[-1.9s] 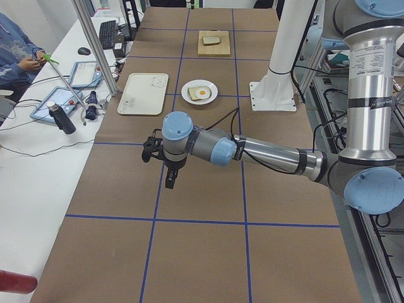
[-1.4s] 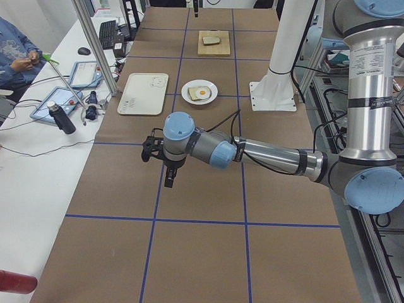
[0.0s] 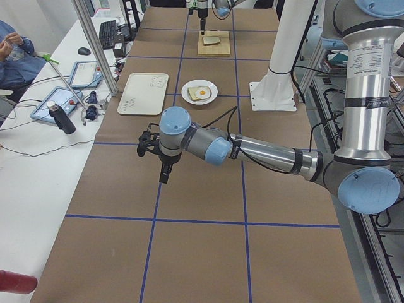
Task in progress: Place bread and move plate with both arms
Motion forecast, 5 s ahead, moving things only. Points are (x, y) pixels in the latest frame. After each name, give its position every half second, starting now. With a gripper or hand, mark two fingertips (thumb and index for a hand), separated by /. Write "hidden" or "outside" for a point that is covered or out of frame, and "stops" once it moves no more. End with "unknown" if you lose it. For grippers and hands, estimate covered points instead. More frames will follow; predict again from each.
plain bread slice: (211, 40) (211, 40) (211, 40) (211, 40) (210, 40) (204, 41) (199, 41) (199, 57) (199, 74) (200, 85) (201, 90)
robot's left gripper: (164, 180)/(170, 160) (164, 179)/(170, 159) (164, 178)/(170, 158) (164, 177)/(170, 157) (164, 176)/(170, 156) (164, 176)/(170, 156) (164, 176)/(170, 156) (166, 177)/(172, 157) (167, 177)/(172, 156) (166, 174)/(172, 154) (165, 167)/(169, 146)
robot's right gripper: (204, 36)/(205, 33) (206, 38)/(207, 34) (208, 40)/(208, 37) (209, 40)/(209, 38) (209, 39)/(209, 39) (209, 37)/(209, 37) (198, 35)/(198, 35) (194, 48)/(194, 48) (196, 70)/(197, 70) (195, 78)/(195, 78) (197, 83)/(197, 83)

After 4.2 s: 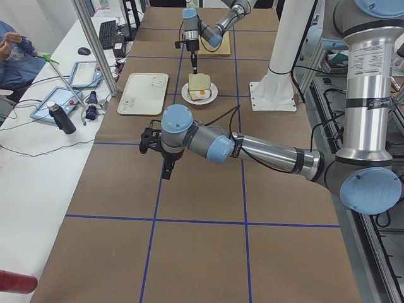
plain bread slice: (199, 82) (200, 87) (201, 91) (201, 91) (201, 91) (201, 91) (201, 91) (201, 91) (201, 90) stops
human hand on the left: (5, 43)/(10, 45) (5, 43)/(10, 45) (5, 43)/(10, 45) (6, 43)/(11, 46) (7, 44)/(12, 46) (8, 44)/(12, 46) (8, 44)/(13, 47) (9, 45)/(14, 48) (10, 45)/(16, 49) stops
robot's left gripper: (167, 176)/(173, 155) (166, 173)/(171, 152) (166, 154)/(168, 134) (180, 128)/(179, 111) (202, 105)/(199, 90) (206, 106)/(204, 94) (205, 105)/(204, 95) (205, 104)/(204, 95) (205, 103)/(205, 96) stops
robot's right gripper: (196, 75)/(196, 75) (197, 82)/(197, 82) (193, 79)/(192, 78) (180, 62)/(180, 59) (175, 53)/(176, 50) stops

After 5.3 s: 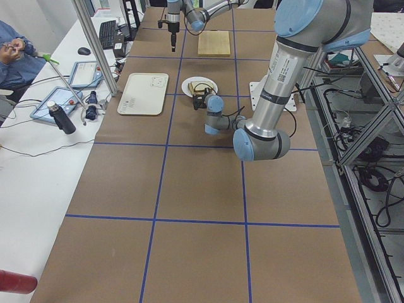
plain bread slice: (200, 86) (195, 78) (179, 73) (160, 72) (152, 77) (145, 83) (141, 85) stops
white round plate: (199, 88) (194, 79) (178, 75) (160, 75) (152, 80) (145, 86) (142, 89) stops
bread slice with fried egg: (199, 89) (194, 81) (178, 76) (160, 76) (152, 81) (145, 87) (141, 90) stops
robot's left gripper: (206, 98)/(206, 97) (202, 88)/(201, 88) (188, 81)/(188, 80) (170, 83)/(170, 83) (157, 92)/(156, 91) (154, 88)/(154, 87) (157, 90)/(153, 86) (166, 85)/(157, 74) (169, 89)/(161, 76) (158, 98)/(157, 82) (130, 132)/(134, 118)
robot's right gripper: (174, 53)/(175, 49) (174, 52)/(174, 48) (171, 44)/(172, 41) (172, 36)/(174, 34) (175, 33)/(177, 30) (177, 32)/(179, 30) (177, 32)/(179, 30) (177, 31)/(178, 29) (175, 30)/(177, 28) (171, 27)/(173, 23) (170, 27)/(172, 22)

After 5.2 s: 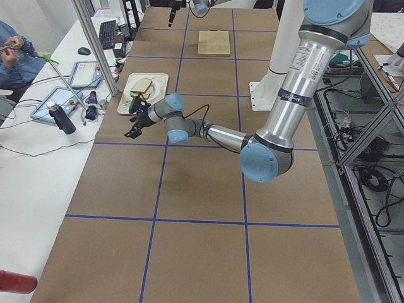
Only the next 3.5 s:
robot's left gripper: (114, 149)/(122, 136) (114, 182)/(125, 166) (142, 190)/(149, 171) (148, 192)/(155, 173) (164, 194)/(170, 174) (181, 195)/(187, 175) stops
robot's right gripper: (171, 28)/(172, 23) (172, 22)/(174, 17) (179, 17)/(179, 11) (183, 18)/(183, 13) (188, 17)/(187, 11) (196, 16)/(196, 10) stops

